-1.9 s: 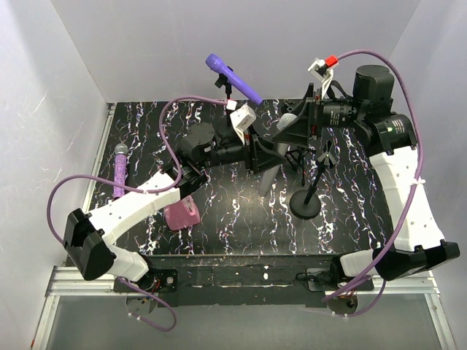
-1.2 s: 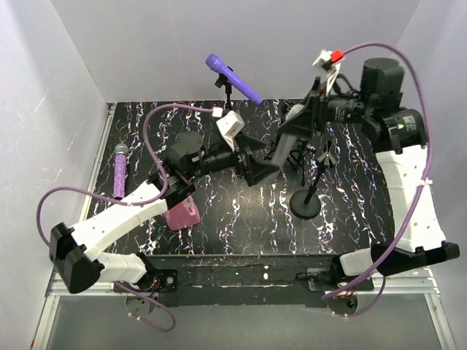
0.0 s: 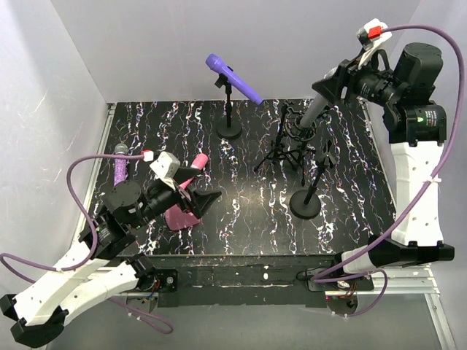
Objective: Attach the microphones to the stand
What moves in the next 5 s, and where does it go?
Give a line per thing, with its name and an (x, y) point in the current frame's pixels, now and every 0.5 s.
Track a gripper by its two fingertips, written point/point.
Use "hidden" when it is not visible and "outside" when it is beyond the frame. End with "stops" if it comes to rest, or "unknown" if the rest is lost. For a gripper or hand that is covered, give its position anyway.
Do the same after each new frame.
silver microphone: (319, 100) (312, 109) (301, 132) stops
left gripper: (222, 193)/(201, 171) (211, 194)/(188, 174) (207, 196)/(182, 176) (209, 197)/(186, 177) (212, 199)/(189, 179) (214, 200)/(192, 180) (224, 196)/(203, 176) (236, 193)/(216, 172) (248, 194)/(230, 173) (257, 198)/(242, 177) (267, 198)/(257, 180)
right gripper: (312, 86)/(323, 80) (303, 95)/(314, 89) (293, 109)/(304, 104) (300, 125)/(313, 115) (306, 142)/(322, 125) (312, 157)/(331, 135) (311, 163)/(328, 140) (311, 166)/(326, 142) stops

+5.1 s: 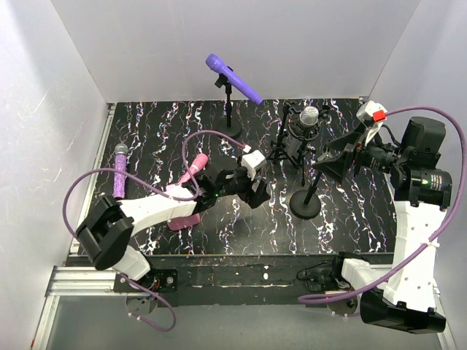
silver microphone: (301, 133) (301, 133) (301, 133) (301, 133) (302, 122) (296, 104) stops
black tripod stand with shock mount: (293, 140) (293, 140) (293, 140) (293, 140) (295, 132) (292, 121) stops
left gripper: (270, 197)/(263, 180) (269, 190)/(271, 175) (266, 179)/(272, 165) (263, 174)/(269, 162) (263, 166)/(268, 157) (259, 153)/(262, 146) (256, 154)/(261, 145) (257, 162)/(263, 144) (251, 156)/(250, 132) (234, 176)/(220, 159) (231, 186)/(211, 168)
right gripper: (312, 166)/(326, 144) (314, 166)/(328, 144) (315, 166)/(329, 144) (316, 166)/(330, 144) (316, 165)/(330, 143) (316, 164)/(331, 142) (316, 164)/(331, 143) (318, 167)/(332, 145) (318, 170)/(333, 148) (315, 177)/(332, 156) (314, 179)/(331, 158)

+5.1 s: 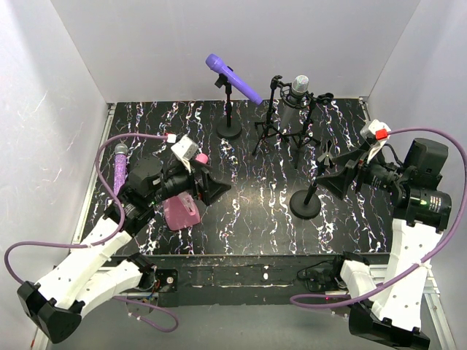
left gripper: (231, 187)/(212, 168) (251, 210)/(238, 187) (262, 229)/(252, 203) (271, 238)/(263, 211) (277, 246)/(269, 217) (280, 253)/(273, 224) (283, 254)/(276, 228) (283, 252)/(275, 227) (291, 249)/(282, 225) (306, 230)/(296, 211) (322, 201)/(312, 188)
right gripper: (314, 179)/(331, 158) (313, 179)/(330, 158) (313, 179)/(329, 158) (313, 179)/(329, 158) (313, 179)/(329, 158) (313, 179)/(328, 158) (313, 179)/(328, 158) (313, 179)/(328, 158) (313, 179)/(328, 158) (316, 174)/(332, 155) (321, 166)/(338, 150)

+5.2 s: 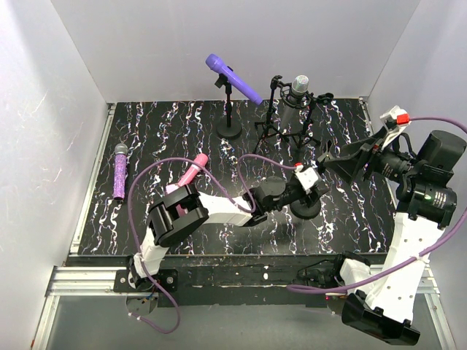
black round-base stand with clip: (312, 188) (308, 189) (260, 185) (243, 190) (239, 196) (234, 200) (230, 203) (231, 208) stops
left gripper: (329, 190)/(318, 179) (318, 185)/(313, 177) (273, 178)/(267, 171) (257, 182)/(252, 174) (253, 188)/(249, 180) (250, 186)/(245, 178) (246, 189)/(235, 168) (233, 203)/(218, 180) (208, 193)/(200, 166) (186, 177)/(186, 146) (162, 162)/(154, 134)
right gripper: (323, 163)/(340, 148) (323, 163)/(340, 148) (322, 167)/(338, 150) (319, 172)/(333, 157) (316, 175)/(329, 160) (316, 176)/(328, 161) (316, 176)/(328, 161) (316, 176)/(328, 161) (316, 176)/(328, 161) (316, 177)/(327, 162) (312, 184)/(322, 168)

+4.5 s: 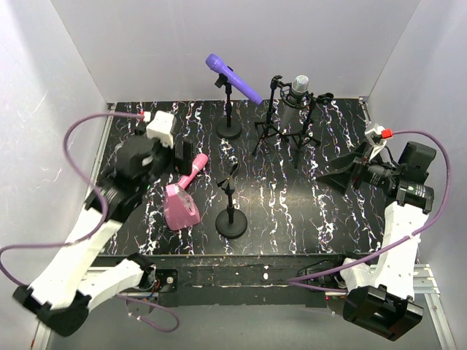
glittery purple microphone: hidden (120, 171) (120, 171) (122, 171) (130, 157) (147, 122) (180, 105) (217, 110) (253, 114) (270, 121) (282, 123)
left gripper: (187, 174)/(188, 141) (160, 162)/(152, 133) (141, 159)/(134, 136) (131, 162)/(123, 150) (134, 151)/(123, 147) (155, 120)/(141, 114) (191, 105)/(174, 99) (229, 112)/(211, 105) (266, 118)/(249, 111) (284, 126)/(266, 119) (295, 128)/(278, 120)
right gripper: (315, 178)/(327, 163) (312, 184)/(322, 168) (310, 187)/(320, 171) (310, 187)/(320, 171) (310, 186)/(320, 169) (311, 185)/(322, 166) (310, 182)/(320, 161) (307, 184)/(314, 160) (303, 186)/(309, 160) (302, 187)/(304, 161) (296, 184)/(297, 159)

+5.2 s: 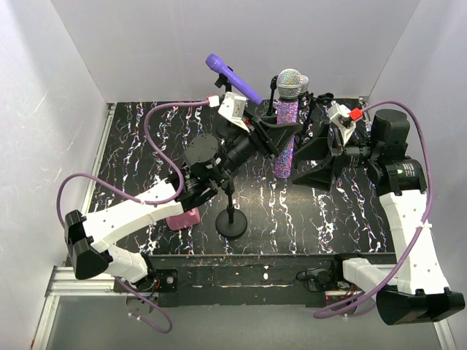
glittery purple microphone: (287, 121) (296, 120) (292, 129) (292, 138) (285, 149) (274, 161) (262, 169) (252, 163) (251, 156) (251, 152) (245, 152)
left gripper: (301, 126)/(283, 119) (308, 127)/(290, 119) (293, 141)/(273, 127) (235, 168)/(214, 149) (223, 200)/(201, 177) (217, 214)/(196, 188) (222, 230)/(210, 198) (230, 213)/(212, 185) (238, 195)/(221, 180) (239, 190)/(227, 181) (234, 194)/(227, 184)
right gripper: (292, 182)/(293, 157) (282, 168)/(292, 152) (282, 175)/(293, 159) (284, 182)/(288, 168) (281, 187)/(288, 173) (274, 194)/(280, 179) (265, 200)/(271, 183) (257, 195)/(264, 178) (255, 189)/(263, 172) (254, 186)/(261, 168) (251, 185)/(257, 167)

